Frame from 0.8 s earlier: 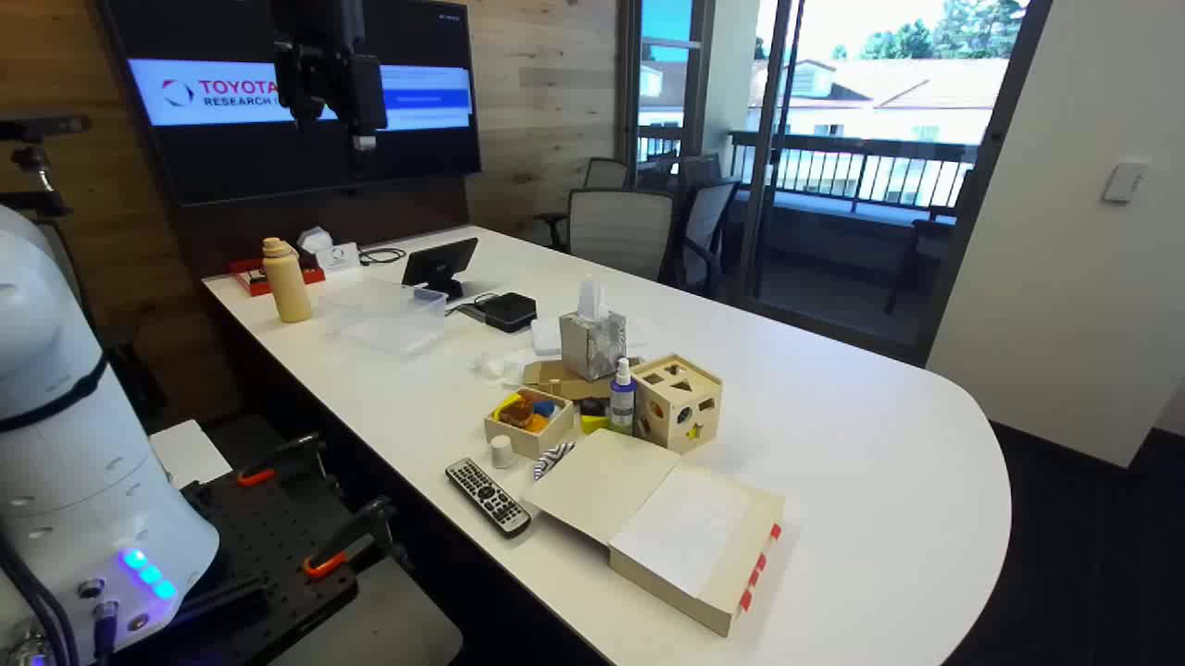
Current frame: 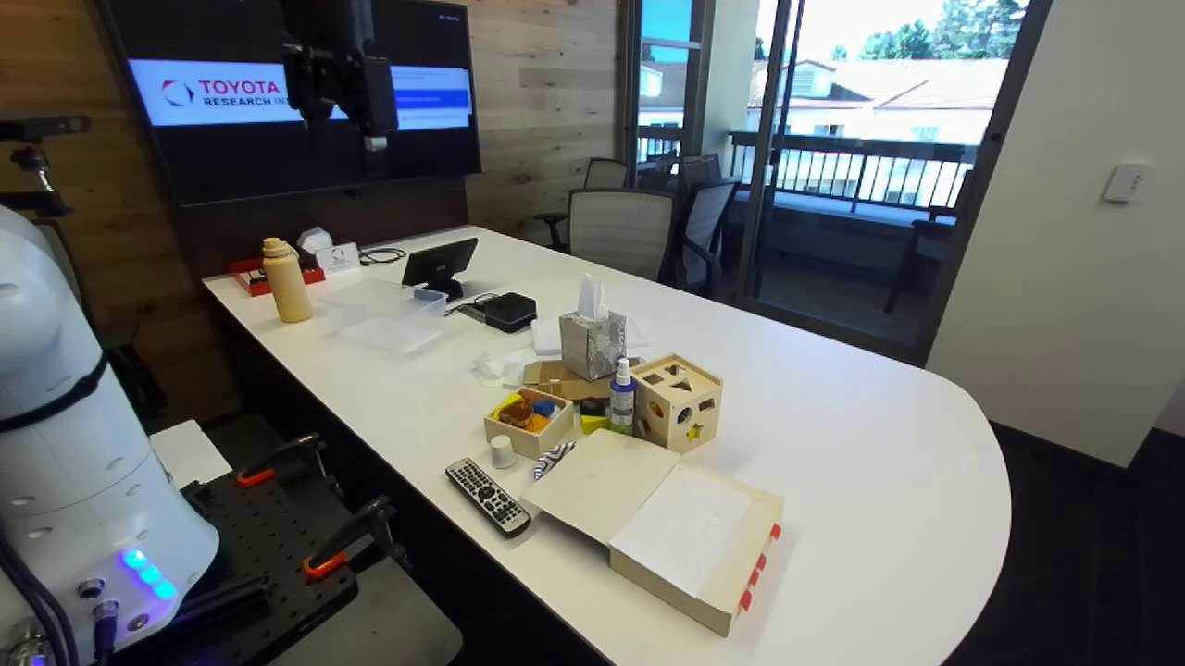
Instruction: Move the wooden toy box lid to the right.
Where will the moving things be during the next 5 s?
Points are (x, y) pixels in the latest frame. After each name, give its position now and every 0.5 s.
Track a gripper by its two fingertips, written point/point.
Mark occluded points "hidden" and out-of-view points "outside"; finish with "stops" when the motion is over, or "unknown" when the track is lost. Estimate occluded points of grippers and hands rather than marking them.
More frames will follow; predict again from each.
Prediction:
gripper: (379, 174)/(330, 158) (481, 194)/(426, 179) (580, 216)/(528, 201) (652, 267)/(604, 251) (678, 314)/(633, 298) (688, 357)/(646, 341) (692, 375)/(653, 359) (692, 384)/(655, 368) (692, 393)/(656, 376) (694, 393)/(658, 377) (705, 402)/(669, 384)

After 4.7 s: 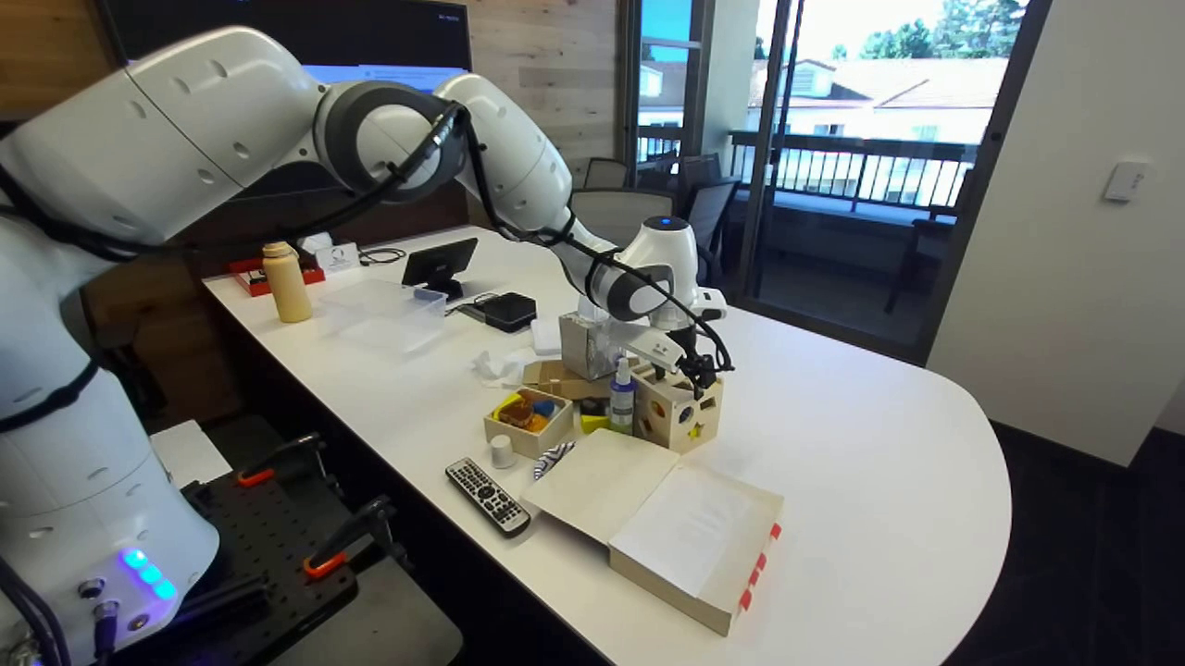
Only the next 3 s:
wooden toy box lid with shape cutouts: (678, 379) (681, 382) (685, 384) (694, 390) (704, 396) stops
gripper: (698, 396)/(662, 379) (709, 405)/(673, 386) (712, 407)/(677, 388) (726, 416)/(690, 396) (735, 423)/(699, 402) (740, 412)/(703, 391) (739, 337)/(702, 320)

